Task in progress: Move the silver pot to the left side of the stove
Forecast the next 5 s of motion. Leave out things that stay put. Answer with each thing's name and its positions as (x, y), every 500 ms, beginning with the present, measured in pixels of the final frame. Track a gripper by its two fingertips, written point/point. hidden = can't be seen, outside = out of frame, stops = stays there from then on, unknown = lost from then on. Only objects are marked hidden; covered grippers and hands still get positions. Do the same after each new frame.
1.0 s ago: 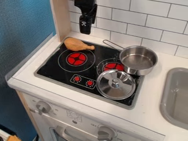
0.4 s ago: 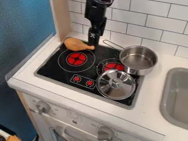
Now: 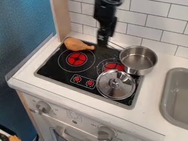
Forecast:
silver pot: (137, 60) (138, 60) (138, 60) (138, 59) (142, 58) (141, 55) (139, 43) (111, 33) (93, 41) (74, 49) (55, 57)
black robot gripper: (101, 49)/(106, 43) (112, 60)/(118, 52) (123, 71)/(130, 62) (132, 80)/(139, 70) (134, 77)/(137, 72) (133, 75)/(136, 70) (128, 62)/(132, 58) (106, 56)/(107, 51) (92, 62)/(92, 57) (79, 67)/(77, 63) (65, 73)/(63, 69)

